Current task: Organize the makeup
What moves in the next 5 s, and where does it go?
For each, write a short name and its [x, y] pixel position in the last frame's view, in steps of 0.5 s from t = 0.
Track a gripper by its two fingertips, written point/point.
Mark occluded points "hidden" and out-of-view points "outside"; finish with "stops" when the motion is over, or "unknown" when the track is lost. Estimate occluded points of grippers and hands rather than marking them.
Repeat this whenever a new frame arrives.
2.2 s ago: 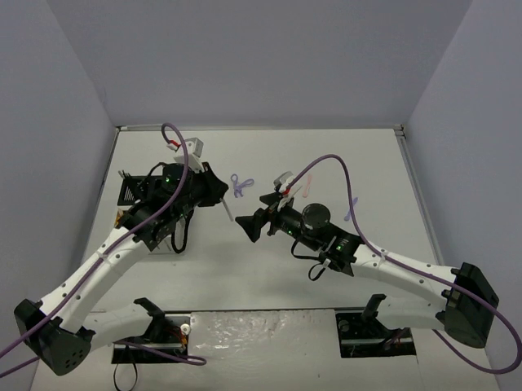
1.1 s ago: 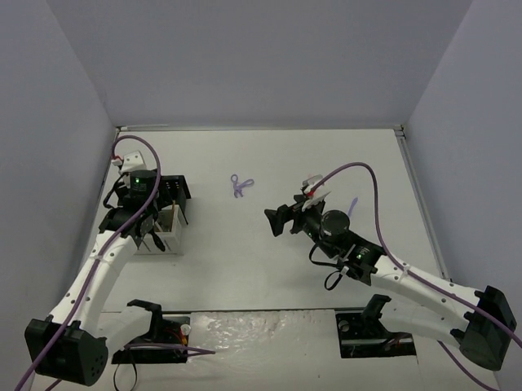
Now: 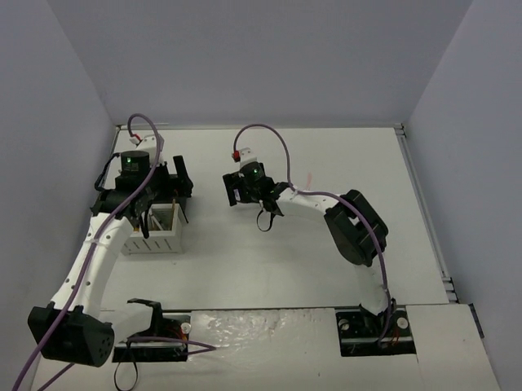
purple eyelash curler: [241, 185] hidden hidden hidden [233, 190] [233, 190] [233, 191] [235, 191] [231, 186] [192, 174] [168, 172]
robot's left gripper: [162, 189]/[192, 185] [162, 189]/[190, 183] [165, 189]/[192, 182] [185, 196]/[209, 187] [209, 191]/[230, 184] [221, 184]/[234, 178] [229, 183]/[233, 181] [232, 181]/[233, 180] [224, 172]/[225, 172] [177, 163]/[179, 162] [161, 164]/[163, 164]
robot's right gripper: [229, 196]/[251, 188] [229, 198]/[248, 191] [237, 193]/[241, 192] [245, 216]/[249, 213] [233, 204]/[236, 200] [232, 207]/[235, 203] [231, 208]/[234, 203] [231, 210]/[235, 203] [230, 221]/[250, 195] [266, 215]/[291, 196] [274, 217]/[300, 199]

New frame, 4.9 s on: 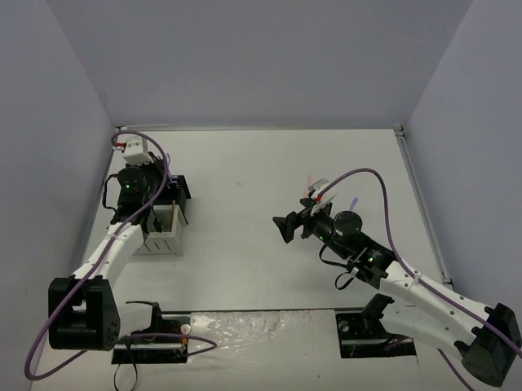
purple eyelash curler: [167, 168] [169, 187] [170, 193] [170, 193] hidden hidden hidden hidden hidden hidden [170, 193]
purple eyebrow razor: [351, 209] [351, 209] [351, 209] hidden hidden hidden [255, 191] [244, 198] [242, 200] [219, 183] [171, 174]
robot's left gripper: [161, 160]/[163, 160] [159, 167]/[161, 166] [149, 172]/[166, 168] [130, 158]/[163, 151] [146, 179]/[176, 175] [153, 180]/[181, 176] [200, 185]/[223, 184] [227, 183]/[244, 182] [244, 187]/[246, 187] [228, 177]/[230, 177] [156, 153]/[158, 153]
robot's right gripper: [274, 217]/[300, 199] [276, 217]/[302, 199] [280, 215]/[307, 200] [324, 197]/[353, 204] [339, 212]/[358, 219] [344, 209]/[347, 210] [276, 197]/[279, 196] [243, 207]/[246, 204] [242, 205]/[244, 202] [236, 209]/[258, 186] [267, 193]/[296, 181]

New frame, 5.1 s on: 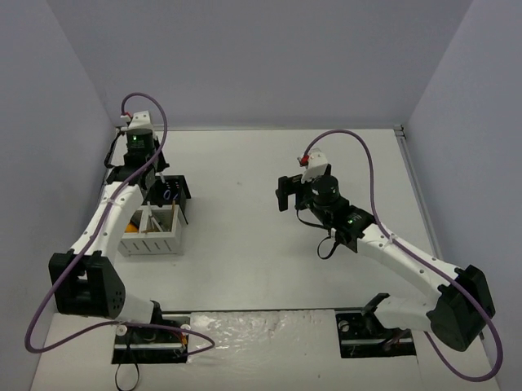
purple eyebrow razor: [160, 173] [161, 190] hidden hidden hidden hidden hidden hidden hidden hidden hidden
pink eyebrow razor: hidden hidden hidden hidden hidden [252, 197] [247, 198] [246, 196] [241, 191] [163, 165] [163, 185]
robot's left gripper: [156, 159]/[158, 158] [147, 168]/[164, 165] [123, 170]/[157, 162] [144, 198]/[177, 194] [163, 197]/[192, 192] [203, 192]/[229, 189] [230, 183]/[247, 179] [245, 183]/[247, 182] [231, 169]/[232, 169] [156, 149]/[158, 149] [150, 172]/[163, 170]
robot's right gripper: [275, 192]/[305, 182] [283, 194]/[312, 189] [294, 190]/[321, 191] [300, 188]/[312, 190] [299, 201]/[302, 201] [249, 198]/[252, 195] [245, 201]/[247, 199] [247, 199]/[250, 197] [242, 209]/[266, 187] [270, 201]/[299, 184] [287, 199]/[317, 185]

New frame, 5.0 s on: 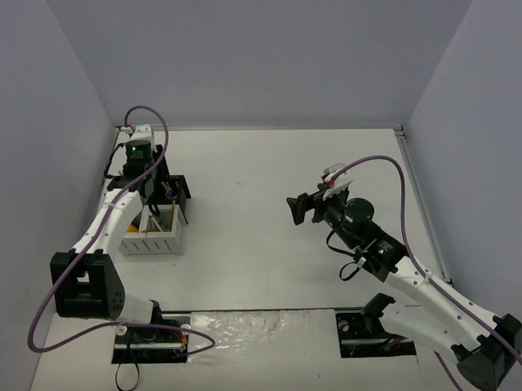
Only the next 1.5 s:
robot's left gripper: [150, 172]/[163, 170] [110, 153]/[147, 146] [76, 206]/[121, 202] [66, 239]/[111, 232]
robot's right gripper: [287, 199]/[317, 185] [309, 189]/[343, 181] [346, 187]/[385, 185] [359, 190]/[399, 190]

